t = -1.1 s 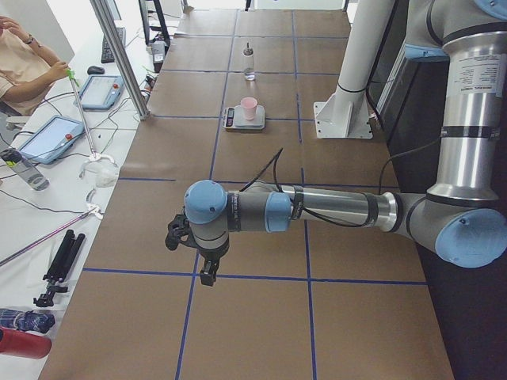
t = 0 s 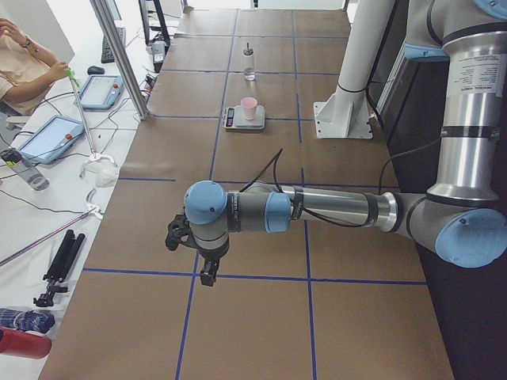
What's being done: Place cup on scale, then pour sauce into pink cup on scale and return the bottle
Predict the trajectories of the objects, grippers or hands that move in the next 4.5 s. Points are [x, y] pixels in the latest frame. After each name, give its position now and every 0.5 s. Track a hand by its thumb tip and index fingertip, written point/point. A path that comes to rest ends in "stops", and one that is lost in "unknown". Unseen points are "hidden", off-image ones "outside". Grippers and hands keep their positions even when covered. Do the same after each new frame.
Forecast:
human hand on the right: [67, 65]/[71, 70] outside outside outside outside outside outside outside outside [4, 20]/[9, 19]

